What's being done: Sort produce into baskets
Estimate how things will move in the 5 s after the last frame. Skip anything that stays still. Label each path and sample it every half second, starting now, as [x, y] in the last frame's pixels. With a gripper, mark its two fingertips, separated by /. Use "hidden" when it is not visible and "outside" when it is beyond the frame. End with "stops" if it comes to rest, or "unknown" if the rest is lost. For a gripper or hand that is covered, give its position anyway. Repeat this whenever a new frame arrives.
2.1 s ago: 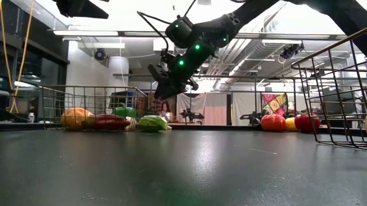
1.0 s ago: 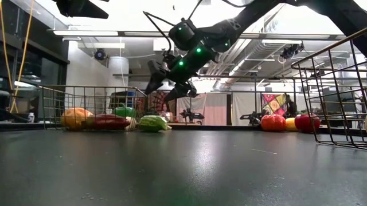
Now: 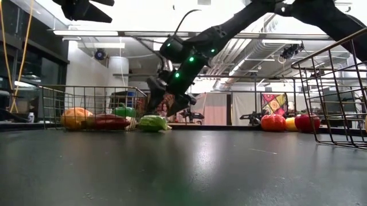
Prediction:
green bumpy gourd: [153, 124] [153, 124] [155, 103] [157, 82] [130, 64] [126, 100] [123, 103] stops
left gripper: [112, 21]/[114, 4] [112, 21]/[114, 5] [111, 22]/[112, 4] [111, 23]/[111, 4] [112, 21]/[112, 1] [112, 22]/[111, 2] [111, 22]/[108, 2] [117, 46]/[119, 31] [128, 62]/[135, 50] [124, 56]/[130, 41] [119, 58]/[124, 44]
right gripper: [146, 114]/[167, 117] [142, 117]/[161, 120] [147, 100]/[162, 104] [152, 83]/[162, 87] [127, 66]/[136, 70] [123, 72]/[137, 78] [140, 58]/[151, 63] [180, 54]/[191, 56] [178, 73]/[189, 77] [167, 101]/[179, 110] [165, 111]/[175, 118]

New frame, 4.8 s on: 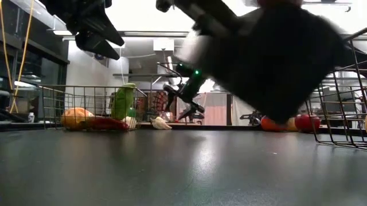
left gripper: [119, 58]/[124, 44] [119, 58]/[124, 44] [120, 57]/[125, 43] [120, 56]/[125, 43] [119, 58]/[124, 45] [143, 46]/[152, 29] [170, 48]/[184, 40] [172, 79]/[188, 82] [169, 102]/[179, 104] [167, 114]/[171, 111] [165, 118]/[168, 116]
right gripper: [166, 111]/[178, 120] [165, 111]/[171, 115] [163, 113]/[166, 114] [160, 113]/[162, 114] [163, 97]/[165, 98] [197, 58]/[199, 59] [241, 53]/[243, 54] [257, 67]/[260, 69] [255, 69]/[257, 70] [250, 68]/[253, 70] [247, 76]/[249, 78]

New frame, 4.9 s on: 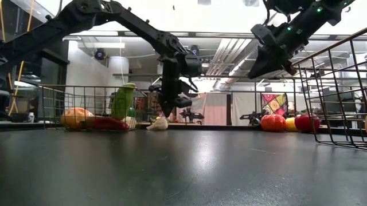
white garlic bulb: [159, 124] [151, 124] [151, 124] [151, 124] [149, 124] [146, 124] [146, 124] [147, 124] [150, 124] [155, 124] [161, 124]
left gripper: [166, 118]/[170, 116] [159, 121]/[163, 118] [151, 120]/[156, 118] [154, 120]/[158, 118] [152, 121]/[156, 119] [151, 122]/[155, 119] [150, 122]/[153, 119] [148, 121]/[151, 119] [147, 122]/[151, 119] [149, 123]/[154, 120] [151, 124]/[157, 121]

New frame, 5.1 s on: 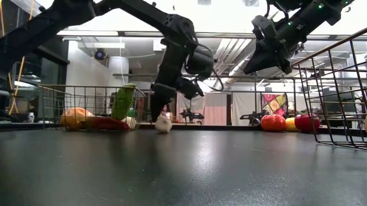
white garlic bulb: [163, 124] [163, 125] [163, 125] [163, 125] [163, 125] [163, 125] [164, 125] [165, 125] [161, 101] [154, 60] [129, 51]
left gripper: [153, 123]/[158, 121] [162, 100]/[166, 98] [168, 82]/[171, 79] [162, 86]/[166, 83] [160, 101]/[168, 95] [158, 116]/[170, 108] [157, 127]/[171, 119] [158, 131]/[172, 124] [158, 107]/[168, 101] [156, 67]/[162, 62] [136, 57]/[139, 53]
right gripper: [243, 72]/[245, 74] [245, 72]/[247, 74] [245, 72]/[248, 73] [241, 68]/[243, 70] [237, 68]/[240, 69] [233, 67]/[236, 69] stops

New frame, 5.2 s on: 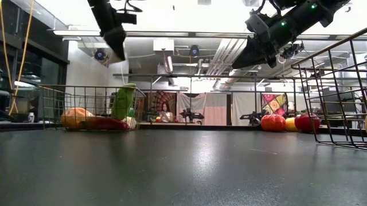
white garlic bulb: [115, 55] [106, 115] [104, 118] stops
dark red apple: hidden hidden hidden hidden hidden hidden hidden hidden hidden [22, 112] [43, 112]
left gripper: [123, 61]/[125, 58] [119, 66]/[121, 63] [80, 83]/[86, 77] [16, 92]/[32, 86] outside outside outside outside outside [0, 137]/[26, 133] [5, 139]/[42, 134]

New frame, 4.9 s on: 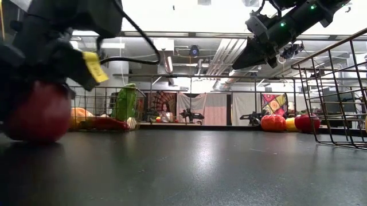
dark red apple: [40, 112] [58, 112] [83, 112] [105, 116] [127, 118] [148, 118] [157, 118] [158, 119] [159, 119] [158, 119] [163, 119]
left gripper: [3, 138]/[39, 133] [14, 141]/[52, 135] [38, 144]/[68, 136] [45, 144]/[60, 133] [84, 119]/[93, 111] [133, 88]/[138, 84] [149, 88]/[163, 86] [147, 104]/[165, 102] [150, 111]/[163, 109] [152, 114]/[163, 112] [157, 114]/[168, 112]

